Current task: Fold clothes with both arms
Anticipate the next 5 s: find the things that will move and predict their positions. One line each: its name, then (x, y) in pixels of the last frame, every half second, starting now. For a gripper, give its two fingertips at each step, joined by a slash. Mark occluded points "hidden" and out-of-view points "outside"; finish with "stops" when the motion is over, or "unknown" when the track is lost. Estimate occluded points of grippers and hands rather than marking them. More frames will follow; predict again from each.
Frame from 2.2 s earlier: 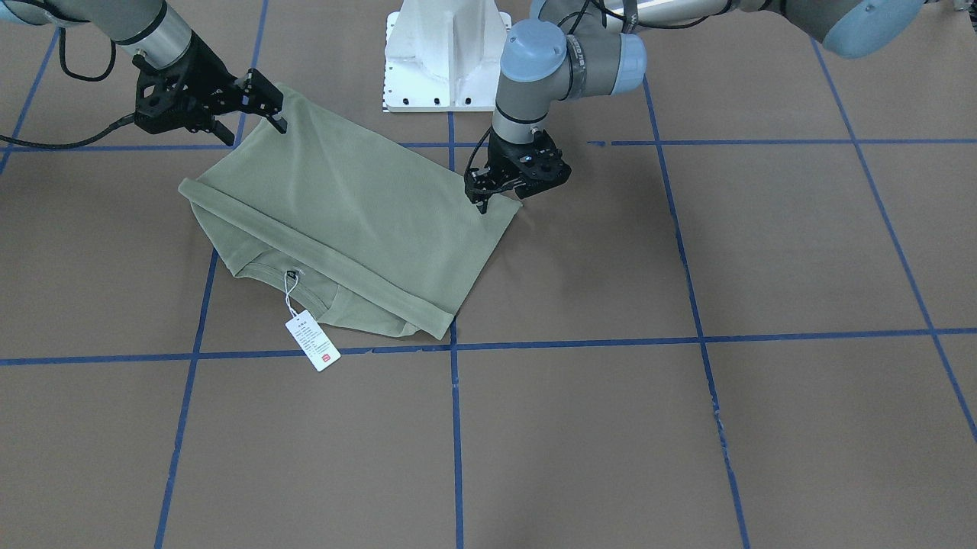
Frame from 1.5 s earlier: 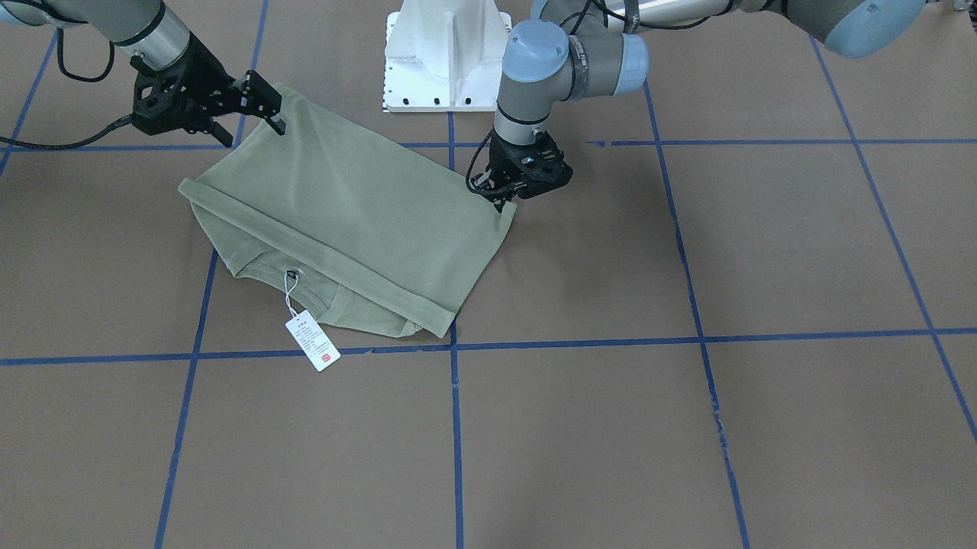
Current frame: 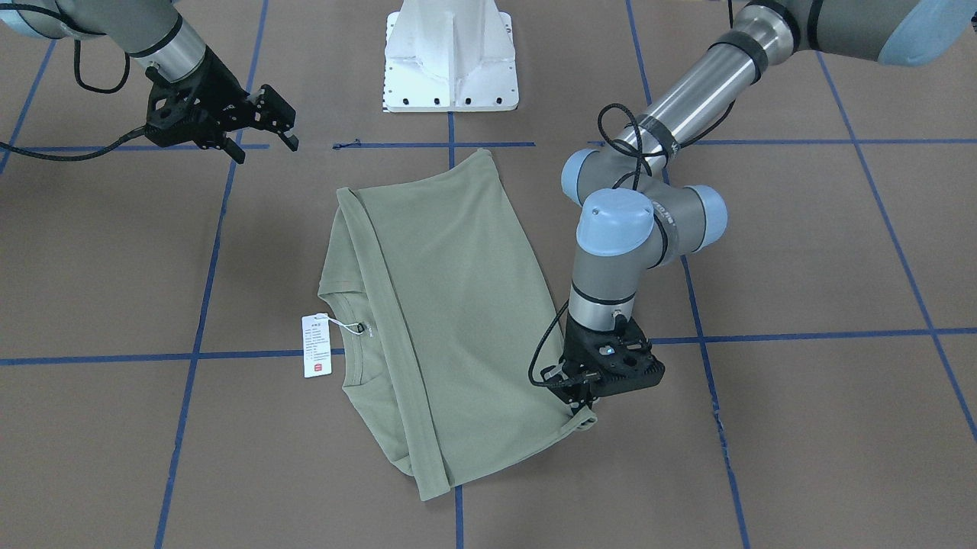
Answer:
olive green shirt with tag: (444, 325) (445, 345) stops
robot's left gripper: (581, 411)/(578, 412) (530, 472)/(523, 473) (554, 486)/(504, 491) (622, 459)/(558, 458) (648, 368)/(589, 362) (635, 277)/(575, 266) (626, 265)/(568, 254) (625, 265)/(567, 255) (617, 263)/(560, 252) (605, 257)/(550, 247) (604, 257)/(548, 246)
robot's right gripper: (296, 149)/(247, 161) (296, 152)/(246, 164) (293, 158)/(243, 169) (311, 174)/(261, 184) (370, 201)/(317, 204) (409, 210)/(358, 215) (399, 208)/(349, 214) (391, 211)/(341, 218) (371, 214)/(320, 221) (342, 197)/(289, 205) (383, 213)/(331, 223)

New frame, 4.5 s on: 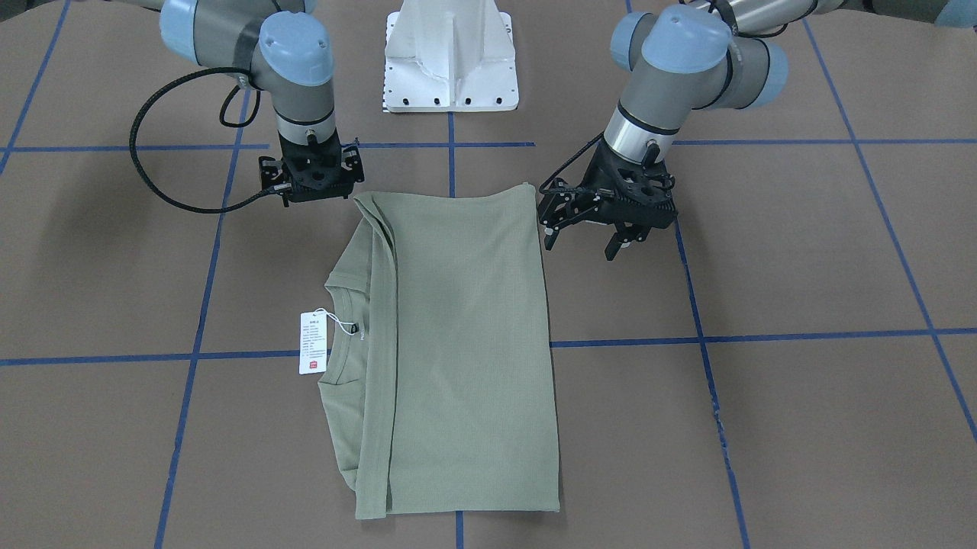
robot's right gripper: (344, 197)/(290, 205) (386, 215)/(333, 224) (397, 233)/(346, 243) (392, 236)/(341, 246) (387, 234)/(337, 244) (389, 230)/(339, 240) (385, 233)/(335, 242) (374, 236)/(323, 245) (352, 237)/(300, 245) (358, 239)/(304, 249) (387, 254)/(334, 265)

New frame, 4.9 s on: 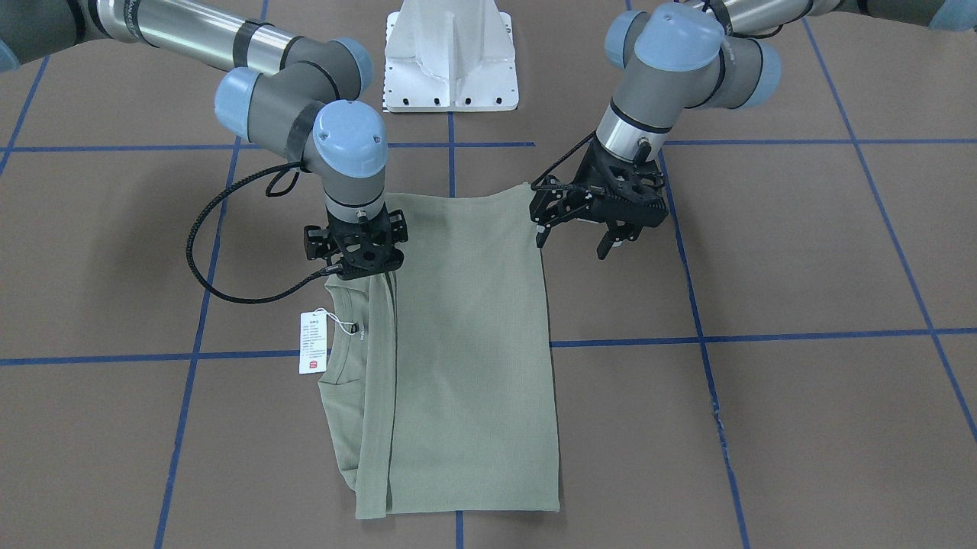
robot's right gripper: (384, 252)/(331, 263) (389, 262)/(337, 273) (375, 265)/(324, 276) (337, 263)/(284, 275) (321, 260)/(266, 273) (364, 283)/(308, 297) (373, 314)/(319, 328) (367, 321)/(313, 336) (344, 336)/(287, 352) (310, 353)/(251, 370) (346, 374)/(285, 393)

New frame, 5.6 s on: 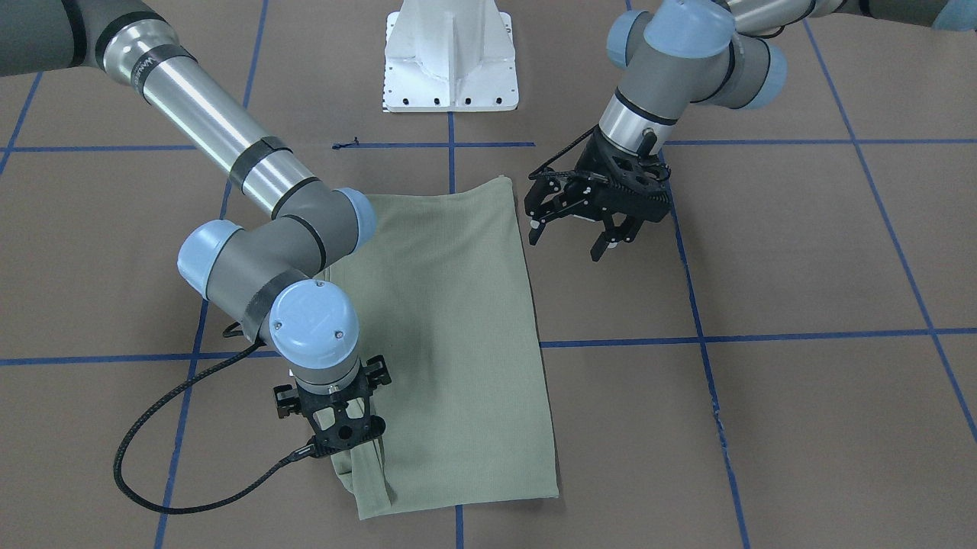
robot's left gripper: (590, 258)/(534, 242) (590, 258)/(534, 242) (589, 257)/(532, 241) (588, 257)/(531, 241) (588, 257)/(531, 241) (576, 250)/(520, 236) (528, 204)/(480, 200) (523, 183)/(481, 193) (512, 182)/(474, 197) (507, 189)/(473, 203) (511, 189)/(479, 203)
robot's right gripper: (366, 391)/(307, 410) (370, 402)/(312, 421) (359, 414)/(300, 434) (334, 428)/(273, 448) (329, 435)/(266, 456) (341, 417)/(277, 438) (331, 337)/(267, 352) (321, 278)/(260, 292) stops

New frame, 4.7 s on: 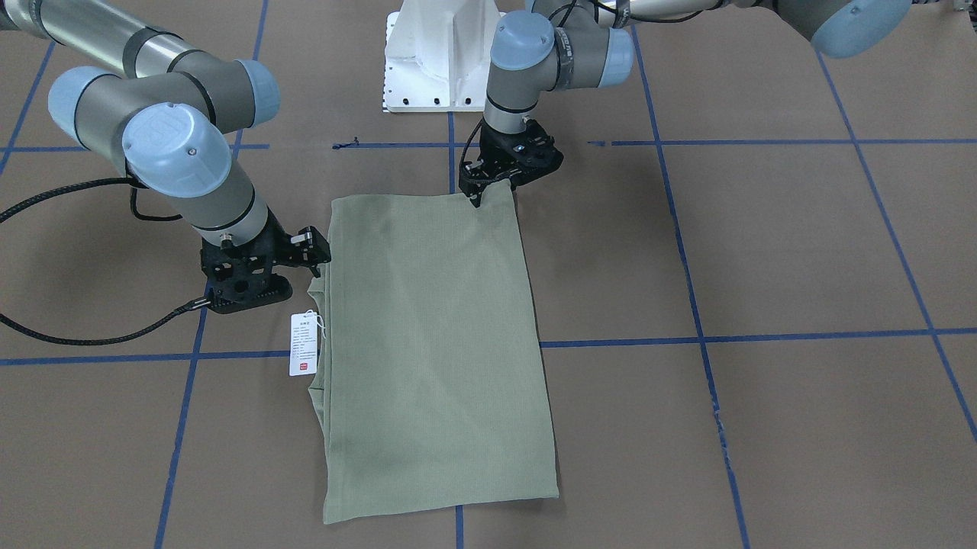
olive green shirt with tag: (430, 351) (430, 351) (430, 351) (434, 340) (438, 328) (440, 322) stops
robot's left gripper: (509, 189)/(476, 204) (510, 190)/(480, 203) (497, 195)/(492, 197) (497, 182)/(494, 183) (495, 163)/(491, 164) (493, 159)/(489, 160) (487, 155)/(483, 156) stops
robot's right gripper: (316, 273)/(256, 287) (316, 274)/(256, 287) (315, 274)/(255, 287) (331, 262)/(272, 270) (370, 207)/(318, 201) (388, 174)/(343, 159) (385, 185)/(341, 168) (390, 192)/(347, 177) (390, 195)/(347, 179) stops

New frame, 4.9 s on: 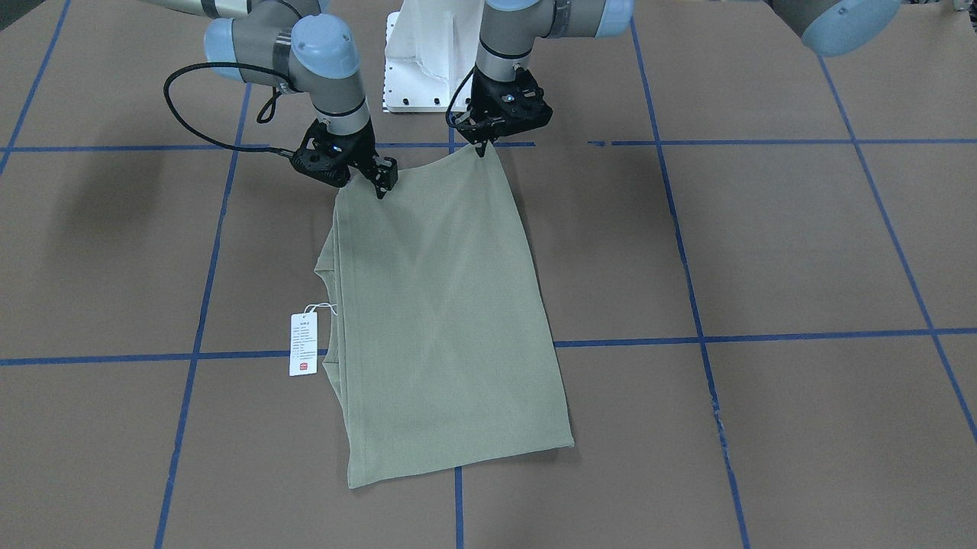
olive green shirt with tag: (440, 317) (439, 314) (438, 308) (434, 276) (430, 243) (429, 245) (429, 266) (429, 281) (429, 295) stops
robot's left gripper: (484, 153)/(481, 154) (484, 152)/(480, 153) (483, 152)/(480, 153) (484, 140)/(481, 141) (491, 95)/(488, 95) (492, 100)/(488, 100) (499, 160)/(495, 161) (504, 234)/(499, 235) (550, 313)/(524, 323) (643, 356)/(590, 378) (771, 371)/(708, 384)
robot's right gripper: (384, 196)/(346, 180) (380, 192)/(361, 185) (377, 187)/(373, 186) (375, 166)/(370, 165) (386, 101)/(381, 100) (385, 119)/(381, 118) (383, 199)/(379, 198) (383, 285)/(379, 283) (374, 348)/(355, 334) (374, 376)/(330, 343) (300, 376)/(243, 355)

